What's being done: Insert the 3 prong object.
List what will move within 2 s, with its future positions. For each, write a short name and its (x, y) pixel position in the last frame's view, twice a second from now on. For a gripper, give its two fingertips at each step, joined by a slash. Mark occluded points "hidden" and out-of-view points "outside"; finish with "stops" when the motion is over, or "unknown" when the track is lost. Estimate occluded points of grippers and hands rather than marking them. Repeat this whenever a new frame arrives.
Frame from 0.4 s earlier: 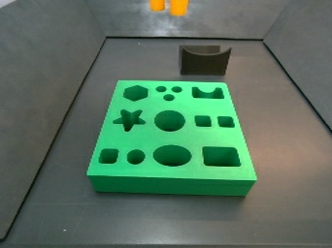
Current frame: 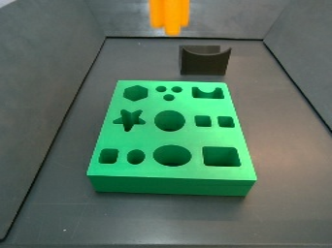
orange three-prong object: (170, 6) (164, 25) (165, 54) (162, 61) (159, 69)
robot gripper: outside (141, 16)/(186, 22) (144, 49)/(185, 56) (141, 57)/(181, 65) (139, 66)/(176, 75)

